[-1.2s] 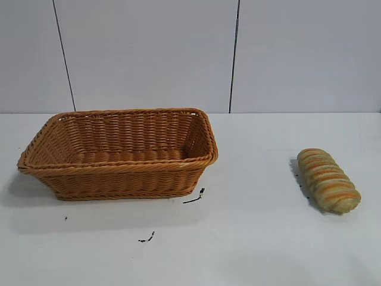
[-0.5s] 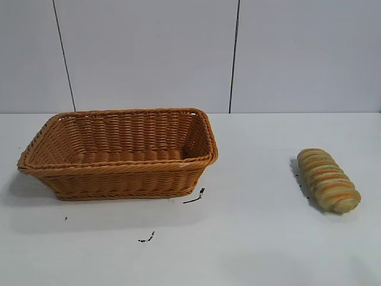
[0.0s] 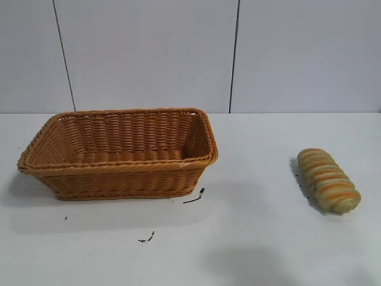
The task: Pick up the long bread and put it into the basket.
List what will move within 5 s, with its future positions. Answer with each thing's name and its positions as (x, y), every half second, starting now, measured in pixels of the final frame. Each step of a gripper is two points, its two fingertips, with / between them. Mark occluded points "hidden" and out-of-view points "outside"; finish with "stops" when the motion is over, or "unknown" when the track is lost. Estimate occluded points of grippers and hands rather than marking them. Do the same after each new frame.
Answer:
long striped bread: (328, 181) (328, 181) (328, 181) (328, 181) (324, 155) (315, 91) (269, 43) (173, 55) (126, 104) (115, 144) (111, 156)
black robot gripper: outside outside (319, 138)/(376, 131) (308, 169)/(362, 163) (300, 162)/(347, 155) (298, 98)/(331, 87) (258, 52)/(279, 40) (167, 66)/(181, 53) (127, 117)/(135, 104) (117, 150)/(127, 138) (119, 121)/(145, 112)

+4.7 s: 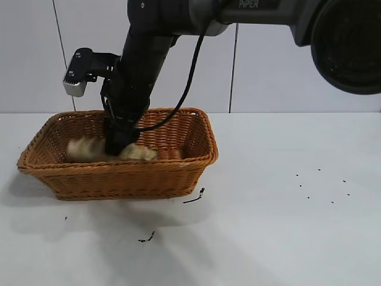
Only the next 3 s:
long striped bread: (111, 153) (110, 158) (110, 162) stops
black robot gripper: (112, 155)/(125, 144) (122, 102)/(155, 94) (164, 65)/(210, 60) (269, 62)/(314, 61) (295, 49)/(343, 47) (353, 33)/(377, 32) outside

